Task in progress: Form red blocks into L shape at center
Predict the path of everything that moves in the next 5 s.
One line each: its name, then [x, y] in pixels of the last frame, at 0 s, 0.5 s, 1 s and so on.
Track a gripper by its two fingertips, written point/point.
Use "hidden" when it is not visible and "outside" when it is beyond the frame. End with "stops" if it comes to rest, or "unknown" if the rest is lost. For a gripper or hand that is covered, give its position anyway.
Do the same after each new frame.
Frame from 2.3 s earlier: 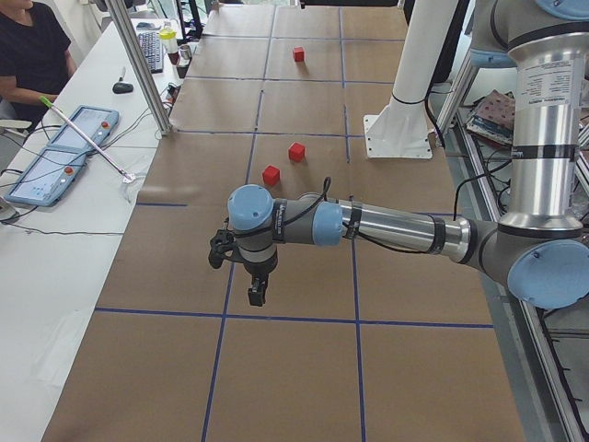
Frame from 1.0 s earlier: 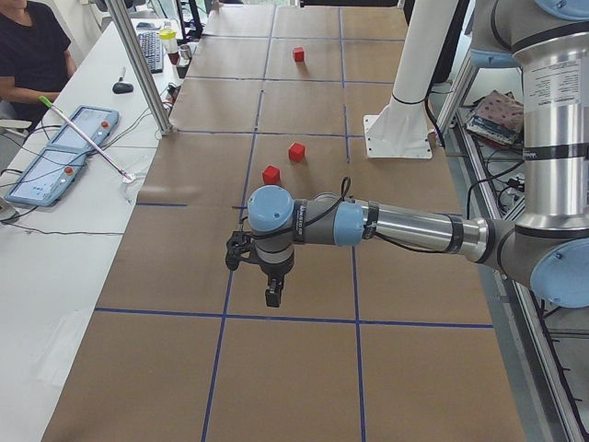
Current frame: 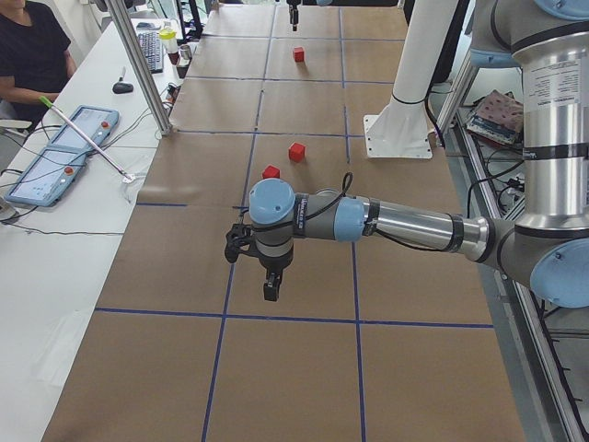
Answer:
red cube: [298, 54] [298, 54] [298, 54] [296, 56] [294, 59] [297, 78] [304, 104] [306, 117] [306, 124] [306, 129] [307, 130]
robot's right gripper: [297, 33]/[294, 26] [300, 52]/[297, 44] [302, 56]/[299, 49] [303, 59]/[301, 51] [299, 61]/[297, 57] [298, 80]/[297, 77] [306, 111]/[307, 106] [309, 128]/[310, 122] [308, 133]/[310, 126] stops

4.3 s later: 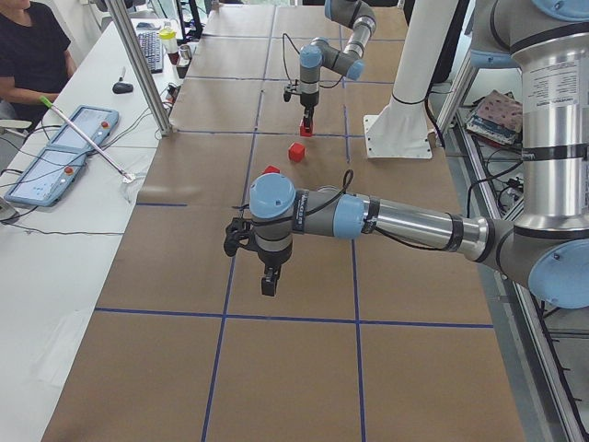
robot's left gripper: [272, 291]/[280, 260] [272, 291]/[280, 260] [272, 291]/[280, 260] [269, 277]/[278, 247] [273, 230]/[285, 205] [282, 179]/[296, 160] [288, 157]/[302, 142] [286, 157]/[299, 143] [289, 156]/[300, 142] [291, 157]/[302, 145] [294, 155]/[300, 147]
robot's right gripper: [308, 134]/[310, 127] [310, 135]/[311, 128] [309, 136]/[311, 125] [308, 128]/[310, 117] [307, 102]/[309, 93] [305, 91]/[307, 83] stops

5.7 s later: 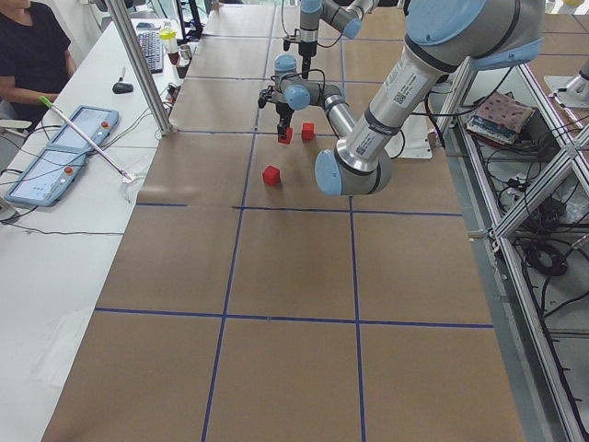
red cube: [285, 135] [290, 134] [296, 133] stops
robot's left gripper: [284, 139]/[288, 131] [296, 134]/[297, 125] [299, 134]/[299, 126] [299, 135]/[300, 126] [298, 135]/[299, 126] [295, 134]/[297, 119] [279, 141]/[284, 126] [264, 164]/[274, 150] [261, 176]/[272, 162] [263, 182]/[273, 168] [266, 180]/[272, 170]

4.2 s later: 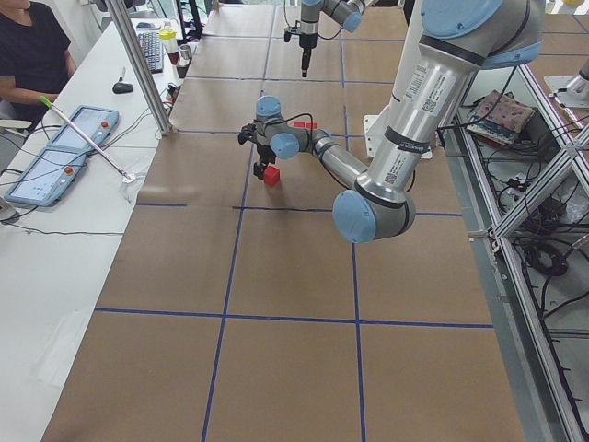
red cube: [271, 175] [271, 174] [271, 174] [280, 162] [288, 151] [296, 139] stops
robot's left gripper: [261, 179]/[272, 164] [264, 183]/[273, 169] [266, 175]/[272, 166] [275, 153]/[275, 143] [289, 144]/[282, 136] [303, 145]/[292, 140] stops

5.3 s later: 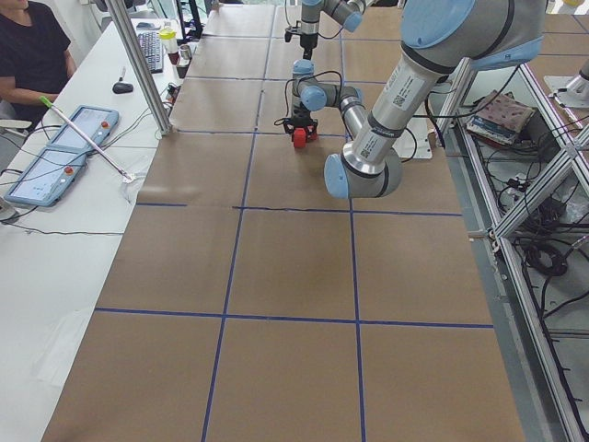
robot's left gripper: [306, 142]/[294, 142] [310, 141]/[290, 140] [306, 133]/[286, 131] [300, 132]/[278, 127] [281, 157]/[262, 147] [263, 200]/[251, 183] [252, 250]/[250, 225] [259, 302]/[263, 270] [273, 317]/[276, 284] stops
robot's right gripper: [306, 79]/[308, 70] [306, 79]/[309, 70] [306, 78]/[309, 69] [303, 69]/[305, 61] [296, 49]/[297, 41] [292, 31]/[292, 24] [297, 19]/[295, 12] [304, 11]/[302, 4] [309, 10]/[307, 3] stops

